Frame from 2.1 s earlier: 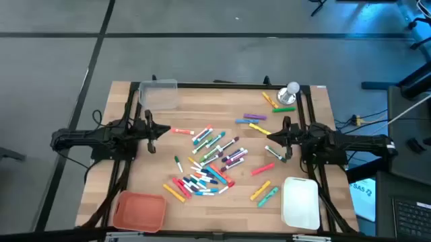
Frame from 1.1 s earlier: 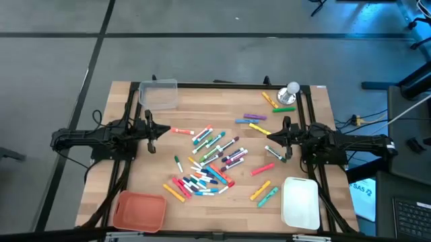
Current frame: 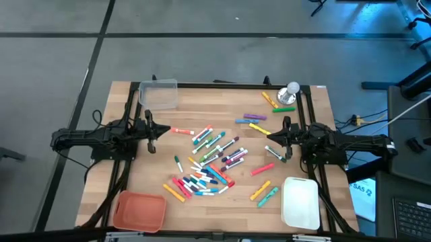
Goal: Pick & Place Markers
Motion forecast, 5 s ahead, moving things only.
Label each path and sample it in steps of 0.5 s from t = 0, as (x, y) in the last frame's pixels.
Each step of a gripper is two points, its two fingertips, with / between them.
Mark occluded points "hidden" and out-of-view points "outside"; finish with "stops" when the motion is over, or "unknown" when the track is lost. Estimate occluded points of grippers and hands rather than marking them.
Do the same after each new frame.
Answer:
yellow marker: (260, 129) (260, 129) (260, 129) (260, 129) (260, 129) (260, 129) (242, 132) (200, 138) (178, 122) (172, 87) (169, 88)
robot's left gripper: (171, 128)/(171, 129) (171, 128)/(171, 129) (171, 128)/(171, 129) (170, 124)/(170, 125) (167, 115)/(167, 116) (167, 110)/(167, 110) (170, 113)/(171, 113) (171, 115)/(172, 117) (160, 107)/(162, 109) (154, 101)/(156, 103) (155, 103)/(158, 105)
robot's right gripper: (266, 138)/(266, 138) (266, 138)/(266, 138) (267, 136)/(267, 136) (269, 120)/(269, 120) (261, 130)/(263, 127) (260, 135)/(263, 132) (261, 136)/(262, 134) (209, 137)/(210, 135) (177, 136)/(177, 133) (173, 85)/(174, 83) (168, 89)/(171, 86)

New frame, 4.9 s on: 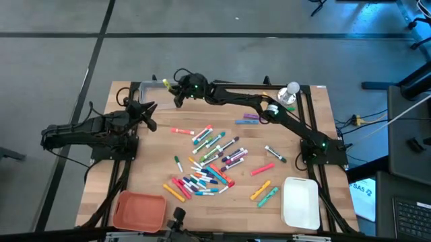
yellow marker: (168, 86) (166, 93) (160, 98) stops
blue marker: (247, 122) (247, 122) (247, 122) hidden (247, 122) (247, 122) (244, 122) (236, 123) hidden hidden hidden
robot's left gripper: (155, 103)/(158, 105) (159, 107)/(161, 109) (178, 116)/(179, 118) (207, 124)/(208, 127) (239, 124)/(239, 127) (247, 121)/(247, 129) (244, 122)/(244, 126) (220, 117)/(220, 119) (176, 88)/(178, 90) (158, 91)/(161, 94) (190, 88)/(193, 93)
robot's right gripper: (169, 90)/(171, 87) (176, 94)/(180, 87) (203, 112)/(207, 106) (235, 127)/(239, 122) (256, 127)/(261, 123) (259, 116)/(264, 112) (259, 112)/(265, 108) (259, 106)/(264, 102) (254, 99)/(260, 95) stops

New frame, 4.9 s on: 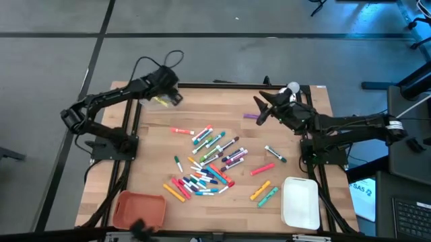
purple marker: (255, 117) (255, 117) (255, 116) (254, 116) (254, 115) (225, 107) (191, 97) (160, 89) hidden hidden hidden
robot's left gripper: (175, 86)/(179, 91) (235, 104)/(236, 109) (253, 111)/(253, 117) (249, 113)/(249, 118) (247, 116)/(247, 118) (217, 109)/(217, 112) (162, 93)/(164, 96) (150, 96)/(153, 99) (161, 89)/(166, 93) (192, 98)/(195, 103) (188, 115)/(190, 120)
robot's right gripper: (254, 97)/(259, 92) (260, 103)/(264, 99) (260, 104)/(264, 98) (259, 103)/(264, 98) (257, 102)/(261, 97) (257, 102)/(261, 96) (256, 103)/(261, 98) (255, 105)/(259, 100) (259, 102)/(264, 98) (263, 100)/(268, 98) (263, 97)/(268, 93)

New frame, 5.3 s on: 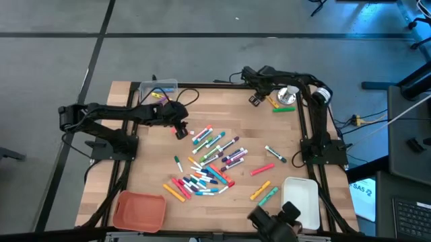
orange-yellow marker: (271, 100) (272, 100) hidden hidden hidden (206, 124) (204, 127) (202, 128) hidden hidden hidden
green marker: (284, 110) (284, 110) (284, 112) (285, 115) (287, 119) (289, 124) (290, 125) (290, 126) (290, 126) (290, 126) hidden
white tray: (300, 203) (298, 206) (297, 208) stops
robot's left gripper: (185, 118)/(188, 124) (183, 119)/(185, 124) (177, 118)/(180, 123) (183, 119)/(186, 124) (192, 126)/(194, 132) (201, 121)/(203, 129) (203, 124)/(204, 132) (204, 129)/(204, 131) (186, 107)/(187, 109) (160, 91)/(162, 93) (159, 92)/(162, 97)
robot's right gripper: (265, 97)/(269, 92) (267, 101)/(271, 97) (264, 102)/(266, 100) (240, 99)/(241, 98) (205, 120)/(205, 118) (205, 123)/(205, 121) (200, 127)/(200, 124) (200, 128)/(200, 125) (213, 110)/(217, 106) (233, 102)/(238, 98) (262, 105)/(269, 102)

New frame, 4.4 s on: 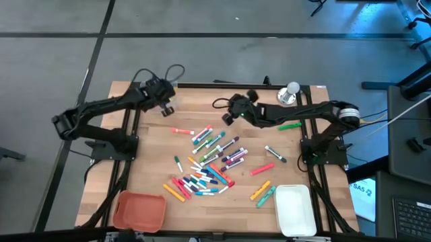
green marker: (290, 126) hidden hidden (290, 126) (290, 126) (288, 128) (270, 127) (228, 119) (215, 128) (212, 126) (209, 122)
robot's left gripper: (165, 94)/(166, 95) (159, 93)/(162, 97) (180, 89)/(184, 95) (194, 107)/(196, 114) (192, 110)/(193, 116) (190, 108)/(192, 115) (194, 120)/(195, 126) (210, 119)/(210, 126) (213, 124)/(213, 132) (213, 127)/(212, 132) (208, 122)/(208, 124)
robot's right gripper: (228, 103)/(232, 98) (254, 103)/(259, 100) (275, 125)/(279, 121) (284, 123)/(287, 117) (286, 129)/(287, 121) (282, 131)/(282, 127) (261, 123)/(263, 121) (229, 114)/(230, 112) (214, 123)/(214, 121) stops

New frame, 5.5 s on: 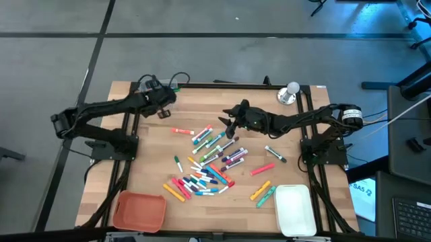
green marker: (172, 92) hidden hidden (162, 97) stops
orange-yellow marker: (260, 190) (260, 190) (260, 190) (260, 190) (260, 190) hidden (236, 157) (228, 129) (222, 117) (222, 115) hidden
pinkish-red marker: (263, 169) (263, 169) (263, 169) (263, 169) hidden (263, 169) hidden (267, 149) (268, 148) (267, 148) hidden
robot's left gripper: (162, 93)/(163, 96) (153, 90)/(155, 95) (165, 90)/(170, 96) (186, 117)/(188, 123) (187, 126)/(190, 133) (188, 130)/(190, 137) (205, 133)/(205, 139) (222, 123)/(221, 132) (228, 114)/(226, 121) (226, 118)/(226, 120) (199, 102)/(200, 104)
robot's right gripper: (218, 118)/(223, 111) (220, 124)/(224, 117) (249, 147)/(252, 143) (255, 181)/(256, 177) (262, 194)/(261, 189) (258, 188)/(258, 184) (237, 155)/(238, 153) (226, 128)/(227, 126) (221, 122)/(222, 120) (220, 122)/(222, 117) (225, 140)/(229, 134)

